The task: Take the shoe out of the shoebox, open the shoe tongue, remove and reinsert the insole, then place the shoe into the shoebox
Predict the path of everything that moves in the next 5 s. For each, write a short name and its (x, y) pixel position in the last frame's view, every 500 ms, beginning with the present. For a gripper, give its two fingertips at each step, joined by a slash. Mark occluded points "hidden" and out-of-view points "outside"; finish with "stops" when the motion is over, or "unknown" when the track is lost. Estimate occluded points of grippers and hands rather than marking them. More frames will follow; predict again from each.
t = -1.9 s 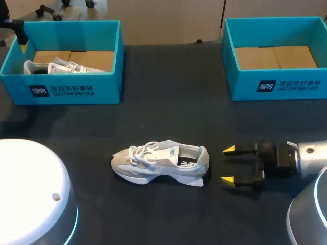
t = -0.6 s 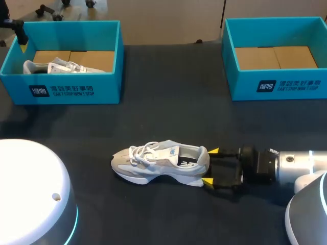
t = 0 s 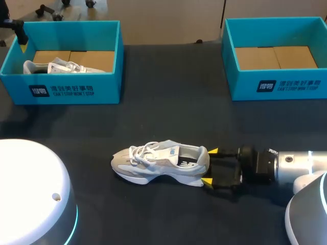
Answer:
robot's right gripper: (202, 180)/(207, 157) (200, 179)/(205, 156) (195, 178)/(201, 155) (193, 178)/(197, 155) (190, 178)/(194, 155) (188, 178)/(191, 155) (186, 178)/(189, 155) stops

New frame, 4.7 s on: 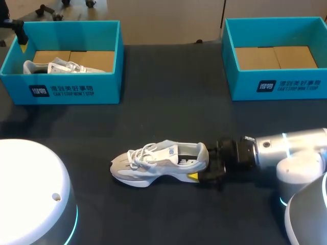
robot's left gripper: (23, 51)/outside (23, 51)/outside (33, 55)/(4, 58) (42, 62)/(14, 73) (44, 66)/(20, 80) (46, 77)/(33, 95) (46, 79)/(43, 95) (50, 94)/(63, 107) (46, 102)/(66, 114) (63, 123)/(89, 130) (84, 136)/(113, 140)

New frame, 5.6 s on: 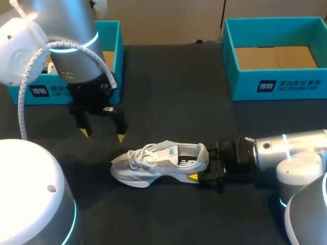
robot's left gripper: (92, 135)/(120, 139) (112, 138)/(142, 140) (119, 136)/(148, 139) (144, 143)/(174, 146) (150, 143)/(179, 148) (151, 145)/(180, 150) (154, 146)/(182, 153) (155, 150)/(178, 157) (154, 152)/(173, 159) (156, 152)/(169, 155) (154, 148)/(163, 150)

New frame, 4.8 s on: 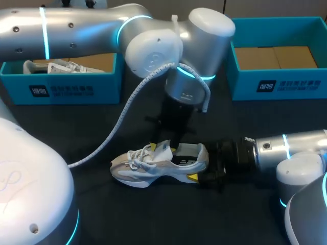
robot's left gripper: (154, 150)/(166, 153) (152, 147)/(157, 148) (141, 145)/(142, 145) (129, 151)/(130, 151) (121, 155)/(123, 155) (115, 156)/(122, 155) (111, 143)/(130, 143) (120, 132)/(132, 135) (136, 129)/(136, 129) (151, 127)/(151, 128) (161, 125)/(161, 126)

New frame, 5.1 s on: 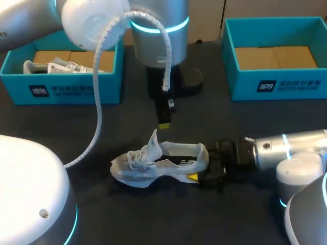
robot's left gripper: (163, 127)/(163, 127) (174, 136)/(174, 137) (174, 140)/(174, 141) (175, 151)/(175, 151) (175, 159)/(175, 159) (170, 165)/(170, 165) (167, 171)/(167, 171) (169, 167)/(169, 173) (170, 163)/(169, 172) (171, 160)/(171, 168) (173, 160)/(173, 161)

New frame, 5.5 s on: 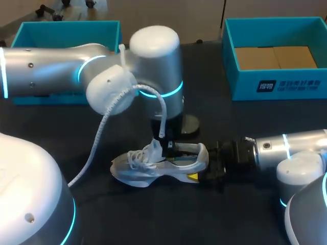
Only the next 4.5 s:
robot's left gripper: (171, 159)/(171, 160) (168, 159)/(168, 159) (165, 156)/(165, 156) (164, 152)/(163, 158) (165, 150)/(164, 158) (165, 151)/(164, 160) (173, 154)/(171, 164) (173, 153)/(172, 163) (175, 152)/(174, 162) (178, 153)/(178, 163)

